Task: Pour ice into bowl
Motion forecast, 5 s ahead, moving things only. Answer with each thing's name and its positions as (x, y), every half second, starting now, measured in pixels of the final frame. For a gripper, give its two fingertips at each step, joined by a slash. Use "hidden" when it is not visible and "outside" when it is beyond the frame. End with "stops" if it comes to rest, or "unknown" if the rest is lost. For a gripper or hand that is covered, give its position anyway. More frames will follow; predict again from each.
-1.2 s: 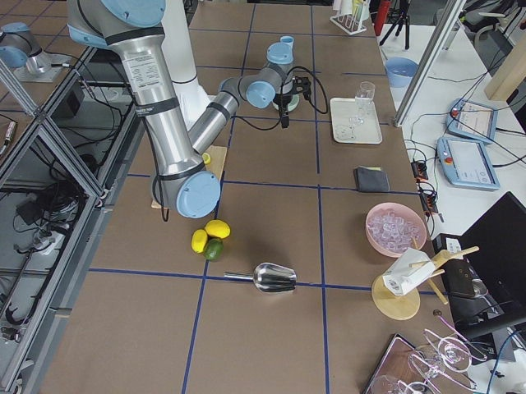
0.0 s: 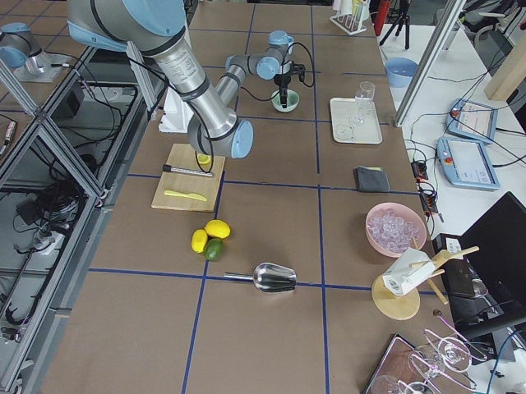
light green bowl: (285, 101) (285, 101) (285, 101) (285, 101) (286, 94) (289, 102) (293, 111) (287, 146) (282, 181) (280, 202) (280, 210)
robot's right gripper: (285, 99)/(285, 108) (284, 103)/(284, 111) (284, 109)/(284, 111) (285, 109)/(285, 110) (286, 103)/(286, 104) (291, 100)/(291, 101) (294, 119)/(294, 120) (289, 154)/(289, 155) (279, 191)/(279, 192) (279, 216)/(279, 217) (281, 224)/(281, 226)

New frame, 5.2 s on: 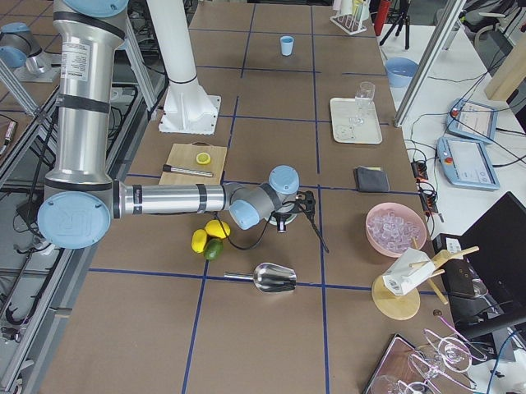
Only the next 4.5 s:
robot's right gripper: (282, 225)/(282, 227) (282, 226)/(282, 227) (283, 225)/(283, 229) (285, 213)/(287, 232) (291, 225)/(294, 250) (289, 252)/(293, 280) (281, 253)/(283, 281) (274, 258)/(275, 286) (275, 257)/(277, 285) (277, 254)/(278, 282)

